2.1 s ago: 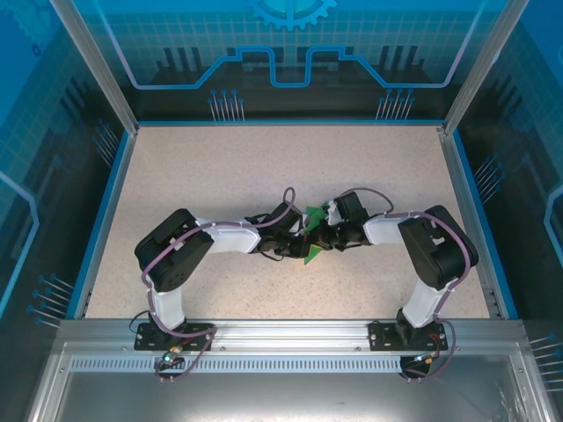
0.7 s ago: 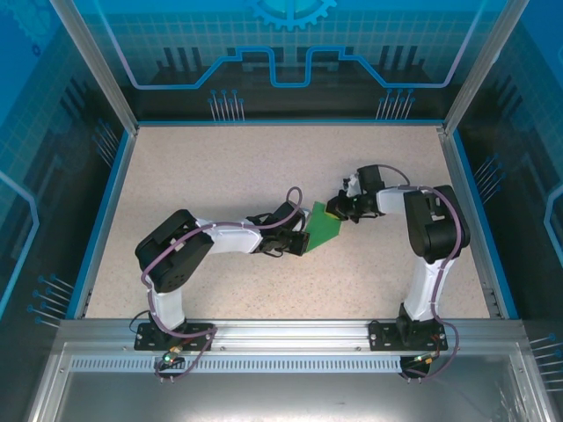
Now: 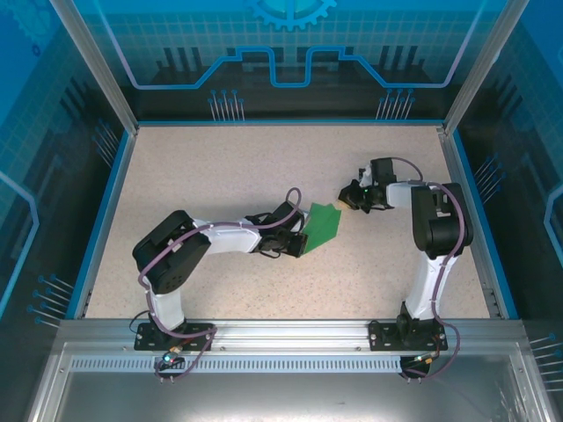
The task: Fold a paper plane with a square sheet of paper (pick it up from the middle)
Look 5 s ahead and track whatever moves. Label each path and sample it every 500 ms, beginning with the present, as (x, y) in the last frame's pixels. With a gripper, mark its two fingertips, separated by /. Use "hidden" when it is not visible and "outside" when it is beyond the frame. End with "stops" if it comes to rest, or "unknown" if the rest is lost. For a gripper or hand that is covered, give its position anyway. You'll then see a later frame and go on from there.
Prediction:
folded green paper: (319, 226) (317, 227) (316, 227) (314, 226) (307, 216) (296, 194) (294, 184) (294, 181) (294, 182) (287, 179) (291, 194)
robot's left gripper: (300, 248)/(300, 248) (295, 245)/(301, 247) (293, 236)/(301, 238) (280, 235)/(295, 238) (261, 243)/(278, 243) (260, 229)/(277, 221) (268, 219)/(278, 209) (277, 211)/(281, 207) (279, 209)/(279, 209) (273, 204)/(273, 204) (253, 198)/(253, 198)
robot's right gripper: (339, 199)/(339, 200) (332, 203)/(335, 205) (315, 222)/(322, 227) (303, 230)/(307, 233) (301, 227)/(301, 227) (291, 203)/(291, 203) (288, 191)/(288, 191) (287, 188)/(287, 188) (287, 189)/(287, 189) (302, 190)/(307, 196) (322, 191)/(330, 198)

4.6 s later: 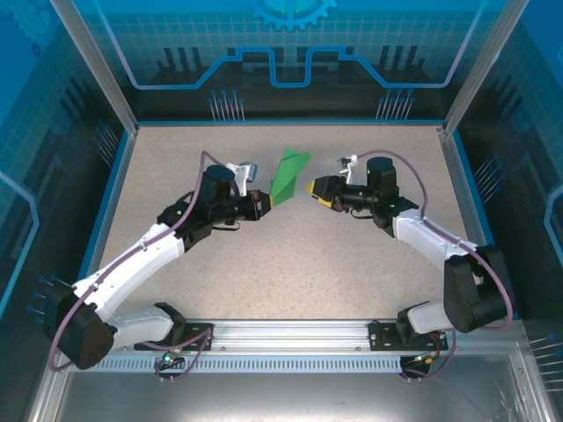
folded green paper: (286, 178) (292, 198) (299, 219) (308, 232) (307, 231) (307, 232) stops
robot's left gripper: (271, 201)/(271, 201) (252, 195)/(252, 195) (285, 237)/(285, 237) (293, 252)/(293, 258) (297, 249)/(304, 268) (278, 233)/(291, 240) (296, 251)/(296, 251) (298, 258)/(298, 258) (301, 258)/(301, 258) (301, 257)/(301, 257) (284, 238)/(293, 239)
robot's right gripper: (308, 189)/(313, 195) (325, 191)/(332, 197) (335, 190)/(343, 198) (331, 201)/(339, 208) (315, 224)/(321, 228) (314, 237)/(319, 239) (316, 238)/(319, 240) (313, 235)/(316, 237) (306, 241)/(308, 243) (309, 249)/(311, 250) (310, 250)/(311, 251)

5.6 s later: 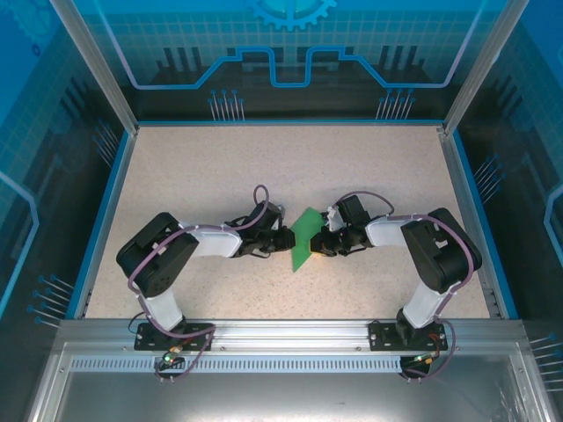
robot's left gripper: (288, 242)/(293, 241) (292, 241)/(292, 241) (291, 239)/(294, 239) (293, 243)/(297, 243) (297, 245)/(298, 245) (298, 245)/(299, 246) (299, 247)/(301, 247) (303, 246)/(305, 247) stops

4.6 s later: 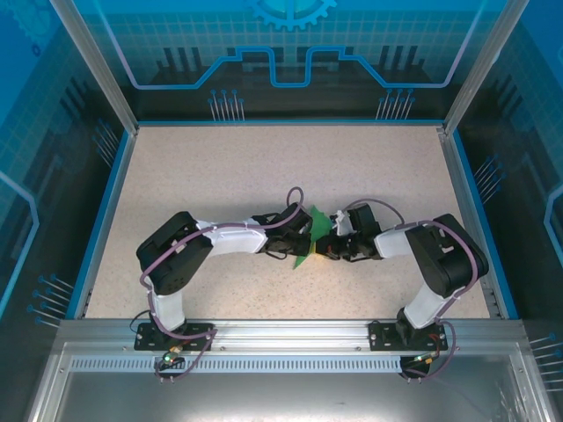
robot's left gripper: (303, 247)/(305, 247) (303, 247)/(306, 248) (304, 247)/(309, 248) (305, 247)/(310, 249) (305, 247)/(311, 249) (302, 246)/(310, 249) (290, 257)/(299, 260) (290, 262)/(294, 264) stops
robot's right gripper: (313, 251)/(314, 251) (319, 245)/(320, 246) (317, 231)/(319, 232) (312, 223)/(317, 227) (315, 229)/(316, 230) (316, 231)/(316, 231) (316, 232)/(316, 232) (317, 234)/(317, 234) (318, 233)/(318, 233) (320, 240)/(320, 240) (322, 243)/(322, 243)

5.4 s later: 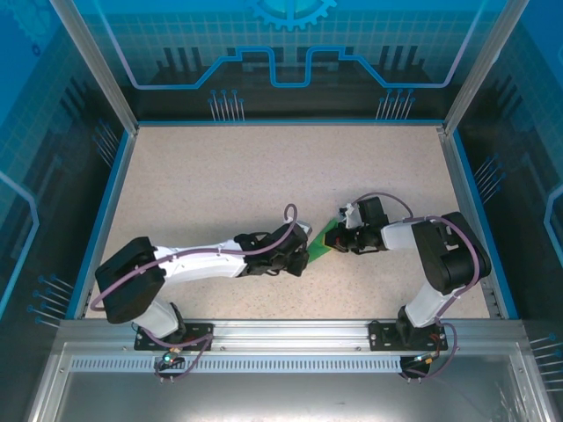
folded green paper: (324, 242) (326, 242) (327, 242) (330, 244) (333, 249) (335, 254) (335, 256) (334, 257) (333, 257) stops
robot's right gripper: (323, 243)/(323, 243) (323, 243)/(323, 243) (323, 242)/(323, 242) (326, 243)/(326, 243) (328, 245)/(328, 245) (330, 251)/(330, 251) stops

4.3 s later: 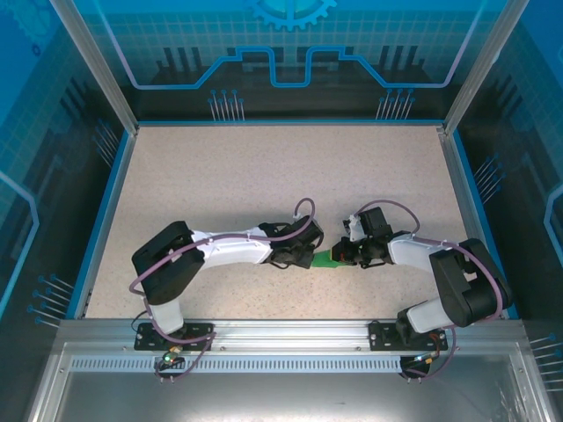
robot's left gripper: (302, 254)/(305, 255) (303, 255)/(307, 256) (301, 261)/(304, 262) (303, 264)/(306, 265) (303, 266)/(307, 267) (303, 266)/(307, 267) (306, 266)/(310, 267) (311, 265)/(315, 266) (314, 266)/(317, 267) stops
robot's right gripper: (332, 257)/(332, 257) (329, 255)/(329, 255) (328, 255)/(328, 255) (327, 255)/(329, 255) (324, 249)/(333, 251) (328, 261)/(337, 264) (327, 270)/(330, 271) stops

